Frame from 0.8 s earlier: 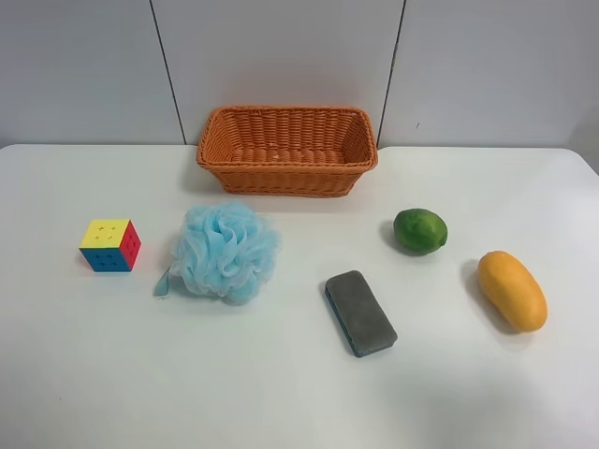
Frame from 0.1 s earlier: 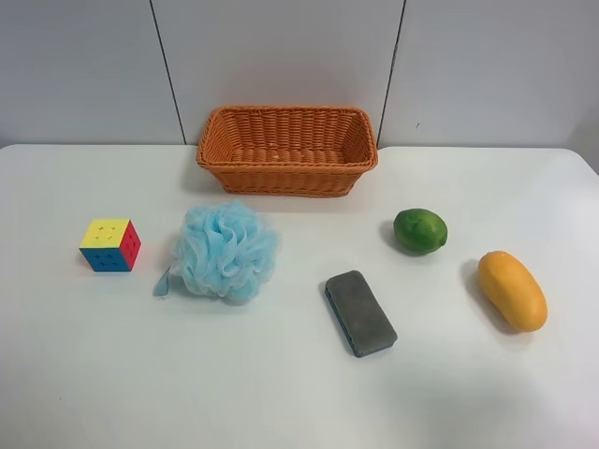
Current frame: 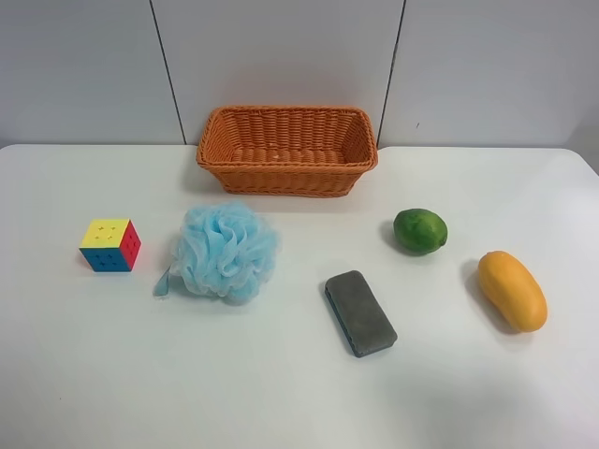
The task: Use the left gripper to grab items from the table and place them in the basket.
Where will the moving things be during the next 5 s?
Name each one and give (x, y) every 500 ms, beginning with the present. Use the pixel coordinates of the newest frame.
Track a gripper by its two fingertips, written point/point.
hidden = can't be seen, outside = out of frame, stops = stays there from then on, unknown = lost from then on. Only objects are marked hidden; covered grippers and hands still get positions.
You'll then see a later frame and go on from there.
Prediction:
blue mesh bath sponge: (225, 251) (225, 251) (225, 251) (225, 251) (225, 251) (240, 254) (240, 246) (239, 225) (228, 188) (238, 104) (268, 117)
black robot gripper: outside outside outside outside (146, 238)/(226, 241) (190, 260)/(264, 257) (214, 255)/(241, 255) (212, 236)/(239, 237) (195, 195)/(224, 197) (205, 105)/(234, 108) (240, 124)/(264, 127)

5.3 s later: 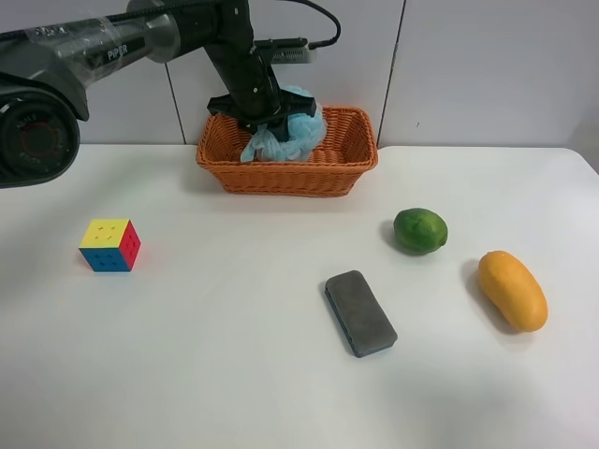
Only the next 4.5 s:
blue mesh bath sponge: (287, 129) (293, 138) (281, 139) (274, 139) stops
black robot gripper: (263, 139)/(284, 141) (252, 143)/(309, 143) (224, 88)/(290, 87) (156, 97)/(227, 94) (38, 186)/(110, 183) outside outside outside outside outside

